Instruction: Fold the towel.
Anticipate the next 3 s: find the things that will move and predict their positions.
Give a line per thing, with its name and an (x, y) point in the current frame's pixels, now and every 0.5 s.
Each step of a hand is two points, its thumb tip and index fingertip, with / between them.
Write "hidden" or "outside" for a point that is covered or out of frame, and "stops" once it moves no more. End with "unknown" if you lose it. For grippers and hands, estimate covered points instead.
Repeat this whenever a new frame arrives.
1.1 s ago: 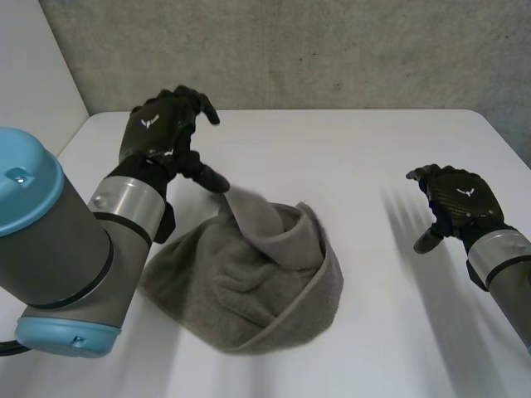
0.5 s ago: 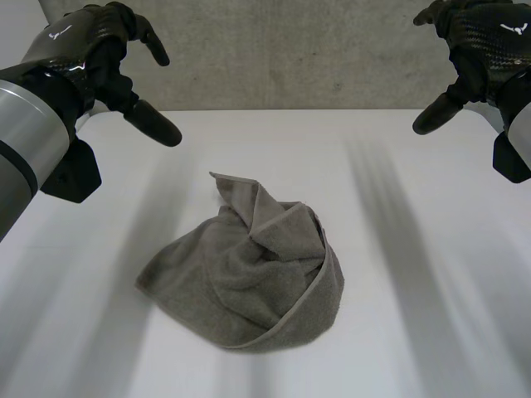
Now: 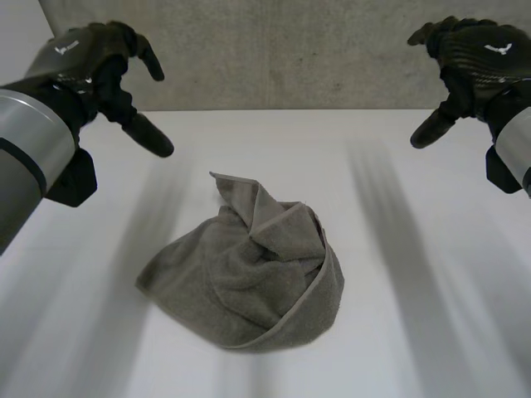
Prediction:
gray towel: (250, 270) (250, 270) (251, 262) (261, 189) (277, 89) (272, 222) (274, 224)
left five-fingered robot hand: (168, 152)/(160, 78) (186, 290)/(195, 222) (204, 351)/(222, 283) (215, 345)/(233, 274) outside (158, 292)/(183, 235) (152, 293)/(175, 237)
right five-fingered robot hand: (415, 143)/(409, 42) (370, 260)/(329, 197) (347, 286)/(302, 249) (345, 251)/(316, 222) outside (351, 298)/(307, 235) (410, 300)/(375, 235)

